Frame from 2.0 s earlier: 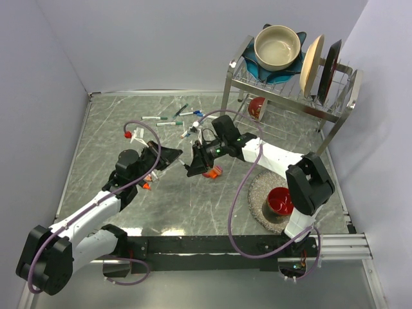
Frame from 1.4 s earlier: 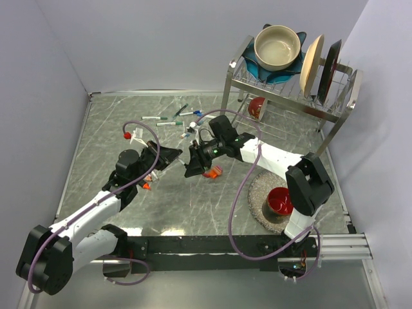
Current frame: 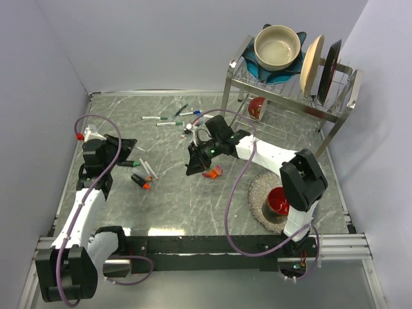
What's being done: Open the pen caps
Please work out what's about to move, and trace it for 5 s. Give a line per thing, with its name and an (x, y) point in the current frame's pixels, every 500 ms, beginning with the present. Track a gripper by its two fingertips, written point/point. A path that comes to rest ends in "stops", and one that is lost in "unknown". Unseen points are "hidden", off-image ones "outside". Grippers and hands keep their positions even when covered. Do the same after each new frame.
grey marker pen: (136, 147) (136, 163) (138, 172) stops
dark grey pen cap: (187, 165) (192, 167) (194, 165) (199, 163) hidden hidden (213, 165) stops
robot's left gripper: (134, 141)/(134, 140) (134, 164)/(134, 163) (137, 166)/(139, 164) (136, 165)/(140, 159) (132, 150)/(141, 140) (135, 151)/(145, 141) (136, 142)/(148, 133) (143, 123)/(155, 115) (142, 115)/(148, 105) (145, 125)/(151, 116) (144, 124)/(148, 117)
robot's right gripper: (186, 174)/(187, 173) (193, 174)/(194, 173) (194, 173)/(195, 171) (198, 171)/(199, 169) (213, 167)/(214, 166) (213, 169)/(216, 166) (211, 167)/(215, 162) (206, 161)/(210, 155) stops

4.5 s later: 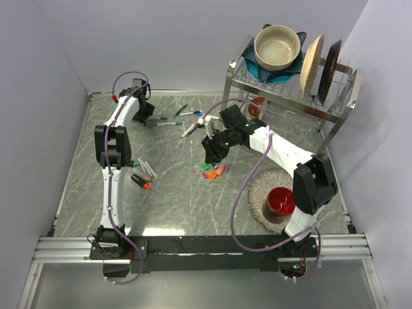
white marker with green tip: (154, 118) (152, 122) (150, 127) (142, 135) (138, 140) (143, 143) (163, 141) (178, 146) (183, 152) stops
green pen cap: (164, 118) (161, 124) (157, 130) (148, 141) (141, 148) (145, 151) (165, 151) (181, 157) (186, 163) stops
robot's left gripper: (145, 125)/(150, 116) (144, 123)/(148, 117) (143, 123)/(145, 120) (136, 130)/(138, 129) (133, 138)/(140, 136) (142, 138)/(142, 138) (160, 129)/(160, 129) (181, 147)/(181, 147) stops
robot's right gripper: (206, 162)/(209, 156) (206, 162)/(209, 156) (206, 161)/(209, 156) (206, 161)/(209, 156) (206, 161)/(209, 156) (206, 161)/(209, 156) (202, 166)/(204, 161) (190, 168)/(194, 166) (182, 170)/(186, 169) (185, 168)/(185, 168) (185, 166)/(185, 166)

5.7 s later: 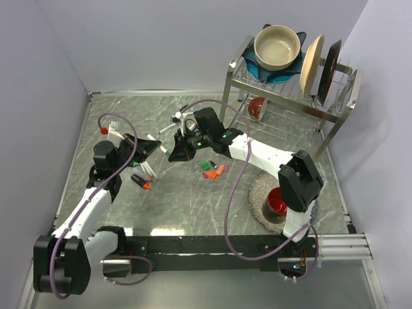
white marker with green tip: (159, 145) (152, 147) (117, 127) (131, 154) (139, 161) stops
green pen cap: (168, 154) (166, 158) (180, 178) hidden hidden hidden hidden hidden (212, 168) stops
robot's left gripper: (157, 141)/(158, 141) (146, 141)/(146, 141) (116, 122)/(116, 122) (132, 153)/(132, 153) (136, 157)/(136, 157) (137, 163)/(137, 163) (136, 166)/(139, 163) (130, 161)/(138, 154) (131, 135)/(144, 129) (156, 120)/(170, 120) (161, 128)/(169, 129)
robot's right gripper: (171, 160)/(171, 159) (170, 167)/(171, 166) (186, 181)/(187, 180) (208, 171)/(208, 171) (214, 172)/(215, 171) (213, 173)/(216, 169) (212, 172)/(215, 168) (209, 170)/(212, 167) (206, 163)/(208, 159) stops

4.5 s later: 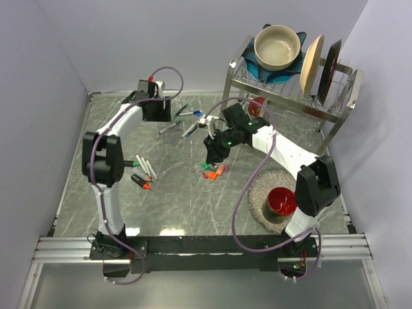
white marker with green tip: (171, 127) (171, 127) (169, 125) (166, 132) (172, 143) (180, 154) (188, 165) (190, 165) (191, 170) (192, 173) (192, 174)
green pen cap: (178, 122) (178, 122) (174, 119) hidden hidden hidden (189, 156) (192, 153) (192, 157) (192, 161) (192, 162)
robot's left gripper: (156, 120)/(170, 120) (161, 128)/(169, 129) (164, 130)/(168, 131) (165, 138)/(167, 138) (164, 146)/(165, 146) (176, 164)/(177, 164) (187, 170)/(188, 170) (189, 172)/(190, 172) (186, 171)/(194, 171) (195, 170)/(196, 170) (196, 171)/(196, 171)
robot's right gripper: (207, 162)/(209, 158) (208, 161)/(210, 156) (209, 161)/(210, 157) (209, 162)/(210, 157) (206, 162)/(208, 158) (193, 165)/(196, 164) (185, 155)/(190, 156) (190, 149)/(192, 149) (190, 153)/(190, 153) (189, 156)/(189, 156) (188, 157)/(188, 157)

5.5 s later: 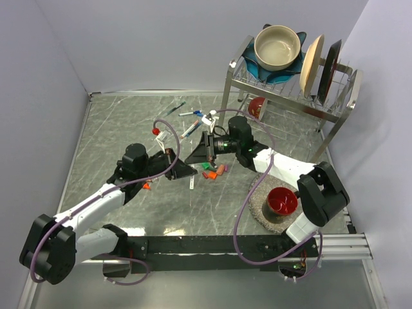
white marker with green tip: (192, 175) (189, 192) (183, 209) (166, 185) (143, 169) (138, 165) stops
green pen cap: (192, 164) (189, 170) (183, 149) hidden hidden hidden hidden hidden hidden (211, 171) (211, 171)
robot's left gripper: (197, 172)/(197, 172) (193, 186)/(193, 186) (189, 208)/(189, 207) (164, 180)/(164, 180) (140, 161)/(141, 161) (133, 164)/(135, 162) (132, 165)/(138, 160) (128, 157)/(138, 148) (137, 155)/(151, 146) (151, 145)/(165, 139) (179, 125)/(187, 126)
robot's right gripper: (185, 162)/(185, 162) (182, 174)/(183, 174) (176, 149)/(177, 149) (196, 161)/(197, 160) (210, 166)/(211, 165) (210, 167)/(211, 166) (210, 168)/(211, 167) (213, 170)/(214, 169) (213, 169)/(215, 167) (212, 170)/(215, 167) (217, 164)/(219, 160)

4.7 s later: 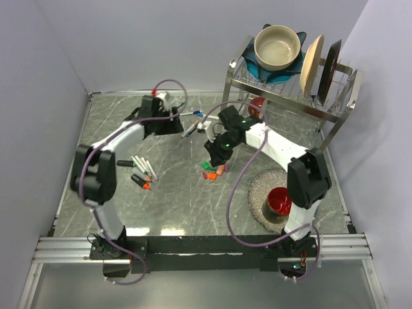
white marker with peach cap: (189, 129) (189, 129) (189, 129) (189, 129) (189, 129) (187, 130) (180, 133) (170, 141) (171, 153) (176, 169) (177, 178)
robot's left gripper: (169, 132)/(183, 130) (181, 124)/(188, 125) (187, 129)/(192, 130) (187, 129)/(191, 129) (187, 129)/(190, 129) (185, 129)/(188, 129) (178, 133)/(180, 134) (163, 143)/(163, 143) (174, 162)/(174, 162) (177, 172)/(177, 172) (180, 180)/(180, 180)
robot's right gripper: (213, 166)/(215, 162) (217, 165)/(219, 161) (217, 166)/(219, 163) (217, 166)/(219, 163) (217, 166)/(219, 163) (217, 166)/(219, 163) (217, 167)/(219, 163) (211, 174)/(212, 171) (191, 183)/(191, 180) (194, 179)/(188, 158) (203, 180)/(191, 163)

